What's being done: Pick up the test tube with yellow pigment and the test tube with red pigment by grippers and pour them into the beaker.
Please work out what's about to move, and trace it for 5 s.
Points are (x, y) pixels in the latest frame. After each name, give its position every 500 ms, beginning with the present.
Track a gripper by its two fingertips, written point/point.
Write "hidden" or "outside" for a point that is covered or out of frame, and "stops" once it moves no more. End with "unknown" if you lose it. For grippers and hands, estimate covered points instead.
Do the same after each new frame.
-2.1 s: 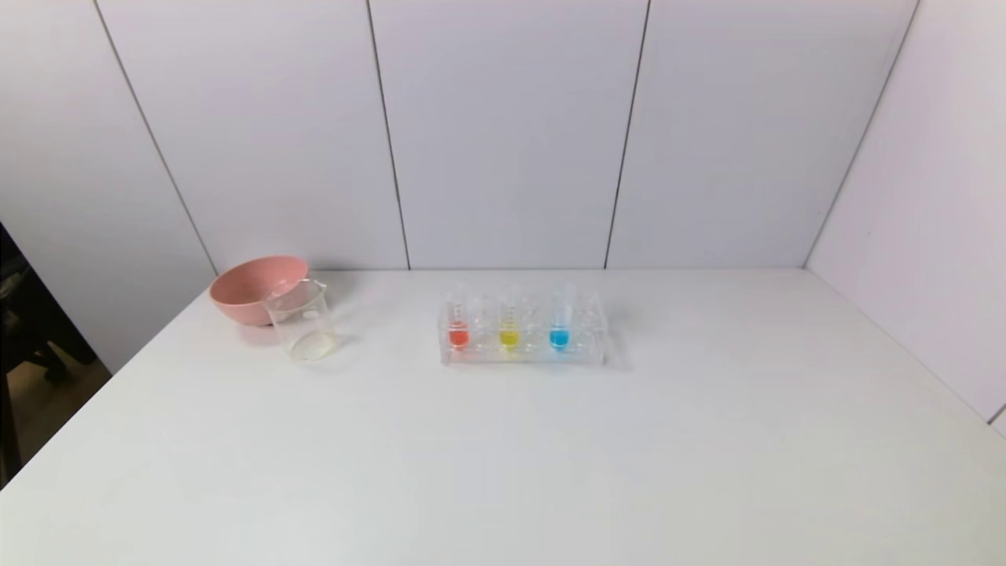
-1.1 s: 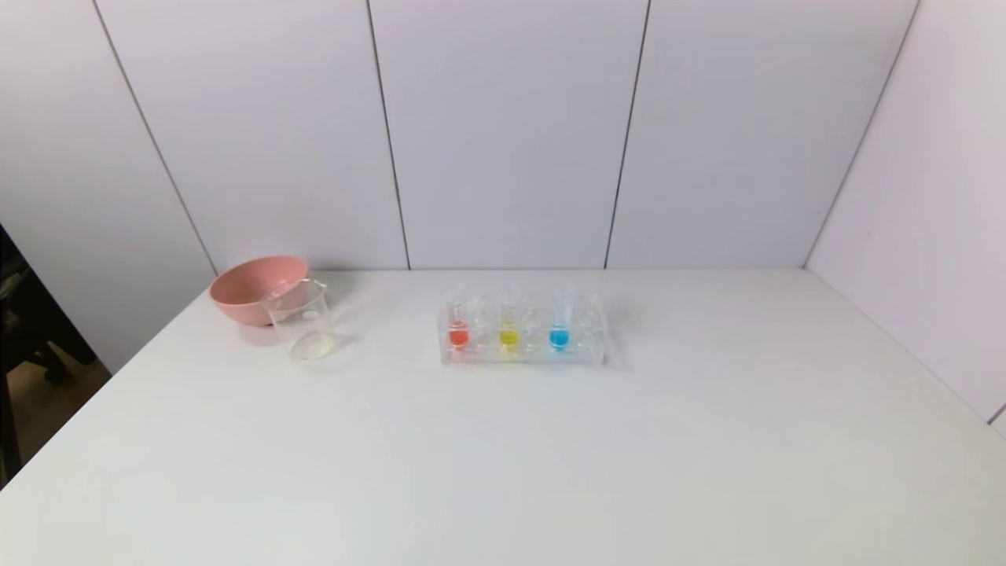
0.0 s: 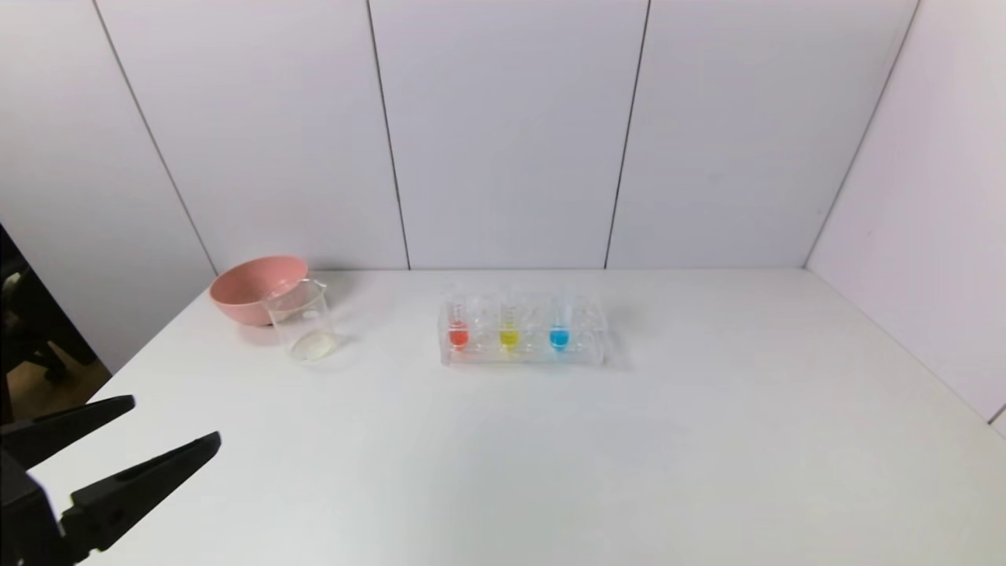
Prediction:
robot's left gripper: (139, 402)/(215, 430) (318, 347)/(389, 363) (400, 336)/(475, 342) (417, 318)/(488, 317) (419, 308)/(484, 310) (443, 310)/(461, 310) (449, 299)/(453, 300) (444, 274)/(447, 274) (441, 291)/(446, 291) (425, 302)/(469, 306) (420, 305)/(488, 309)

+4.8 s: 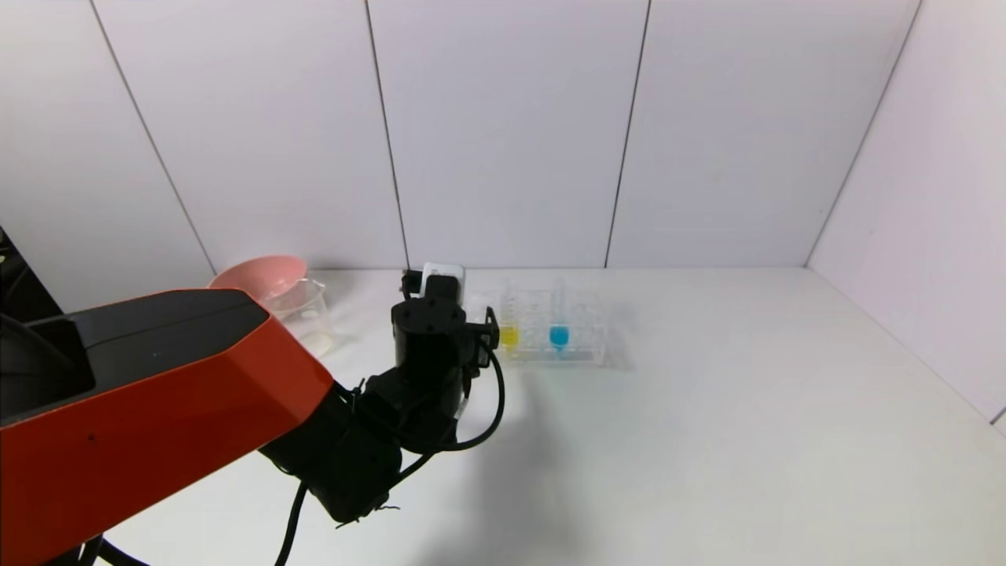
robot's left gripper: (420, 305)/(486, 310) (419, 307)/(487, 310) (425, 293)/(491, 294) (430, 293)/(493, 294) (443, 292)/(479, 292) (455, 290)/(470, 290) (456, 269)/(472, 270) (447, 232)/(464, 233) (360, 245)/(378, 248) (204, 270)/(221, 272) (204, 273)/(220, 277)

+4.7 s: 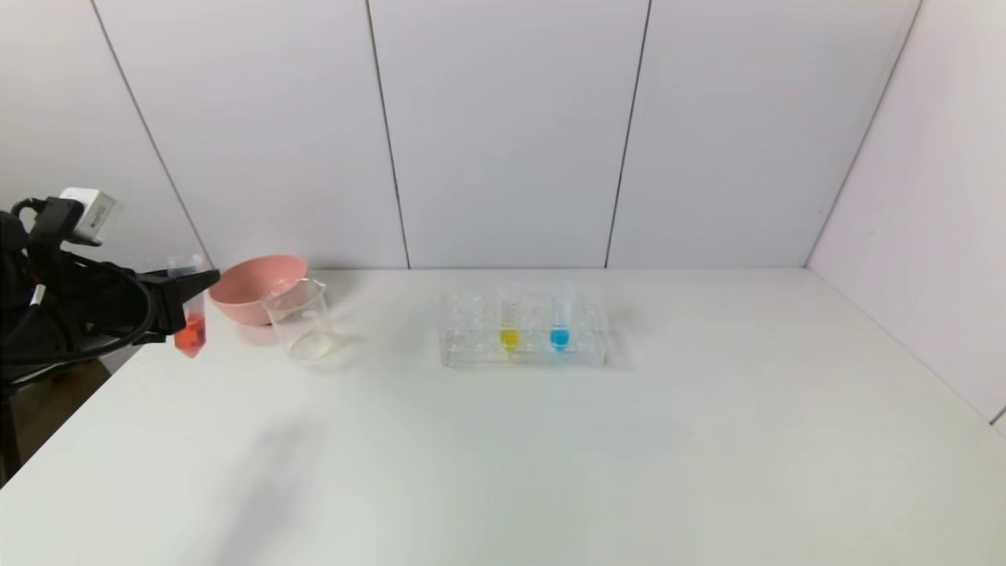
test tube with red pigment: (189, 305) (199, 299) (210, 292) (214, 285) (211, 281) (217, 286) stops
robot's left gripper: (192, 272)/(208, 274) (219, 274)/(233, 279) (234, 274)/(246, 281) (236, 261)/(246, 268) (231, 263)/(238, 272) (237, 272)/(243, 283) (249, 277)/(255, 289) (242, 279)/(248, 292) (249, 283)/(254, 297) (244, 287)/(249, 301) (243, 289)/(247, 303)

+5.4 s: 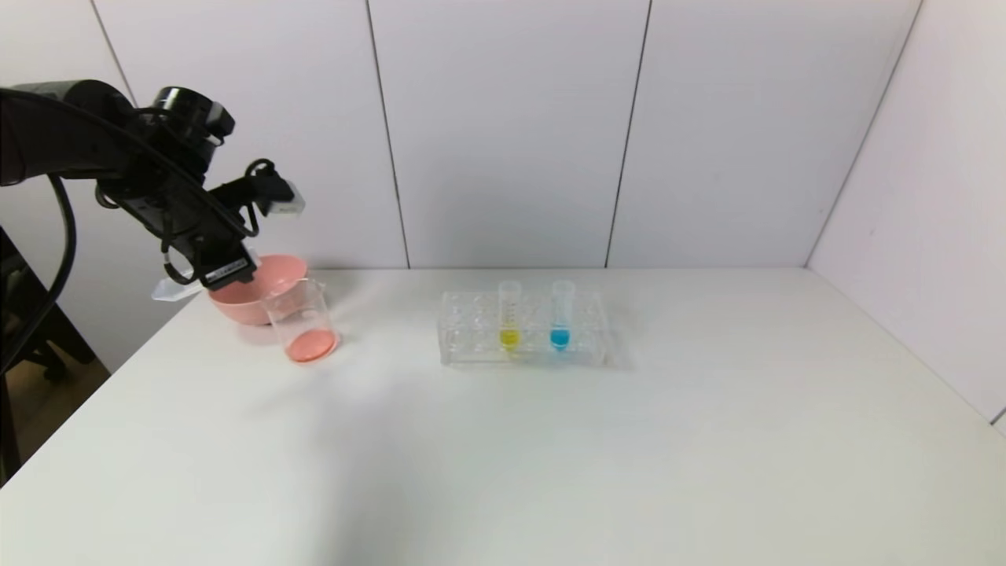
test tube with red pigment: (204, 275) (185, 255) (162, 241) (191, 260) (241, 286) (252, 291) (266, 294) stops
robot's left gripper: (237, 260)/(245, 273) (197, 223)/(215, 227) (153, 204)/(175, 204) (175, 212)/(194, 207) (217, 250)/(234, 246) (204, 255)/(253, 242) (181, 235)/(253, 218) (246, 275)/(307, 277) (372, 333)/(445, 361) (436, 323)/(520, 335) (472, 312)/(547, 315)

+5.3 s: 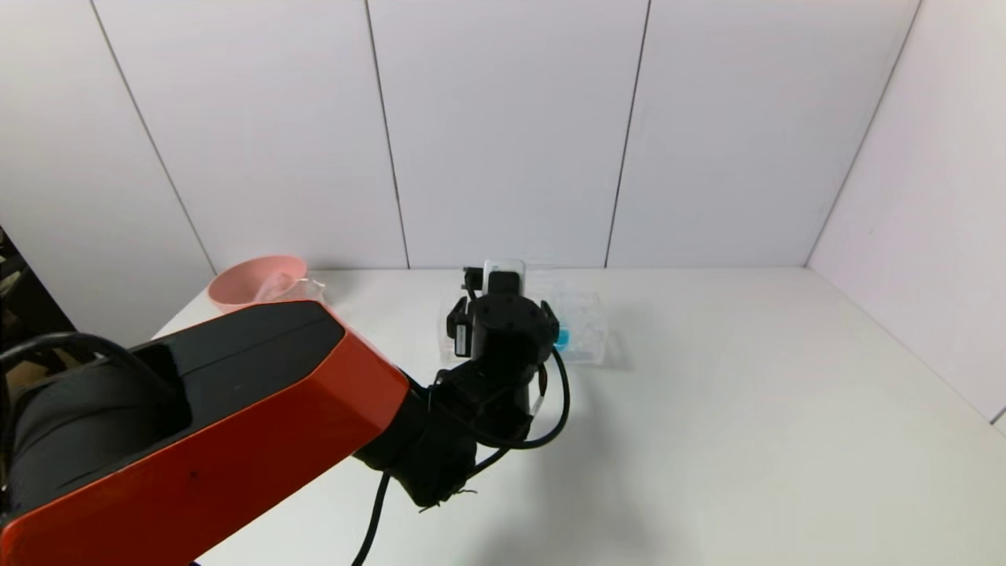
test tube with yellow pigment: hidden hidden hidden hidden hidden hidden hidden (299, 280) (216, 285) (210, 286) (231, 286)
robot's left gripper: (471, 301)/(541, 304) (473, 292)/(539, 295) (485, 289)/(524, 290) (496, 288)/(511, 288) (498, 267)/(514, 268) (497, 224)/(515, 225) (442, 235)/(460, 238) (301, 243)/(317, 246) (216, 251)/(229, 254) (223, 254)/(233, 260) (245, 257)/(254, 264)

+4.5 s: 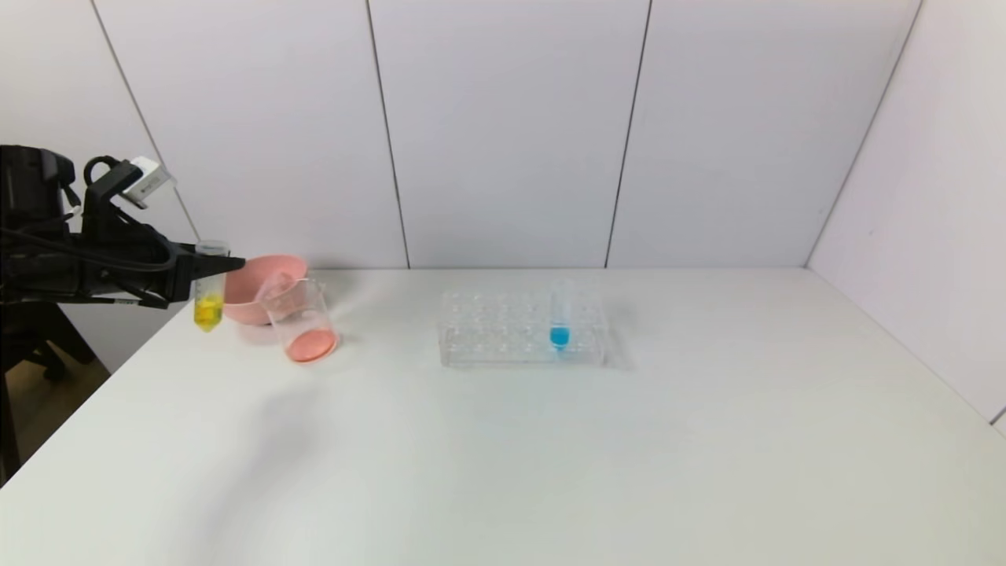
test tube with yellow pigment: (209, 286) (229, 286) (238, 285) (233, 289) (229, 295) (228, 296) (229, 296) (230, 298) (221, 300) (218, 297) (212, 294)
robot's left gripper: (222, 255)/(233, 260) (243, 257)/(253, 263) (260, 254)/(268, 262) (253, 266)/(261, 275) (259, 273)/(266, 284) (259, 277)/(265, 290) (257, 276)/(263, 289) (259, 282)/(264, 296) (251, 286)/(255, 300) (246, 284)/(250, 299) (244, 284)/(247, 299)

